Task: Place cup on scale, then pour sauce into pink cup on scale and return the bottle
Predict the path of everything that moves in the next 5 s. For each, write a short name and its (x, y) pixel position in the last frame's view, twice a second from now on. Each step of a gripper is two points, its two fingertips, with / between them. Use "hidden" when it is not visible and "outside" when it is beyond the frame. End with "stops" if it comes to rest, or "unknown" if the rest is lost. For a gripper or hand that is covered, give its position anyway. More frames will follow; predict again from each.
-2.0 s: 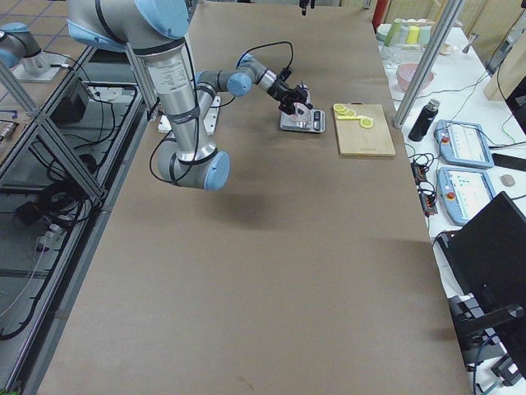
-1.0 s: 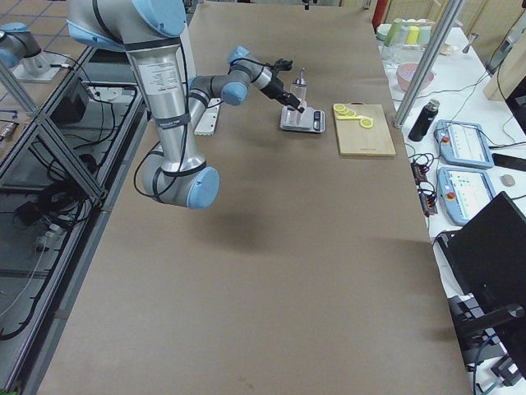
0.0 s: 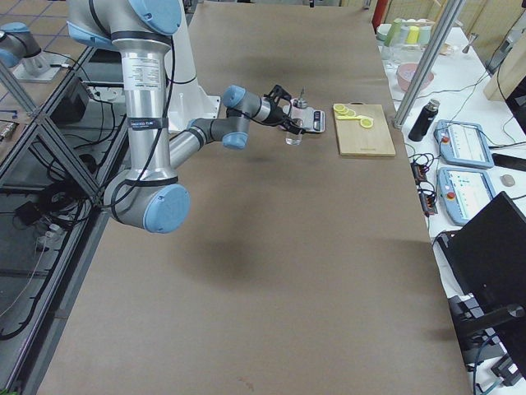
clear glass sauce bottle with metal spout: (297, 120) (300, 141) (302, 155) (301, 163) (300, 168) (299, 170) (297, 172) (297, 174) stops
robot's right gripper: (297, 126)/(305, 133) (302, 145)/(309, 154) (301, 157)/(308, 167) (300, 163)/(308, 174) (299, 168)/(307, 179) (298, 172)/(306, 183) (297, 172)/(304, 183) (296, 174)/(303, 185) (296, 175)/(303, 185) (295, 174)/(303, 185) (292, 170)/(302, 185)

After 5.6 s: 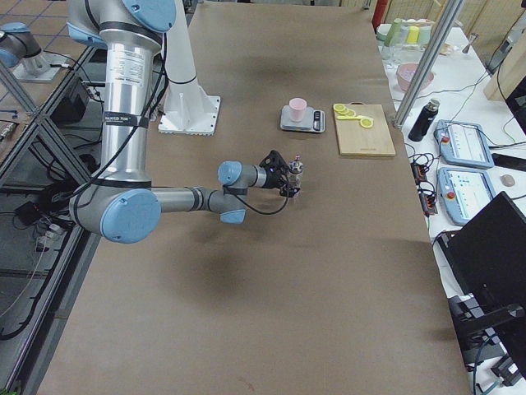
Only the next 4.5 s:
robot's left gripper: (319, 5)/(310, 12) (319, 5)/(310, 11) (319, 5)/(310, 11) (319, 4)/(310, 11) (319, 3)/(310, 9) outside/(306, 2) outside outside outside outside
robot's right gripper: (288, 174)/(299, 190) (286, 180)/(296, 196) (278, 188)/(288, 205) (275, 203)/(283, 224) (290, 209)/(296, 234) (306, 224)/(309, 251) (325, 231)/(326, 259) (321, 239)/(322, 267) (313, 249)/(314, 278) (307, 252)/(306, 280)

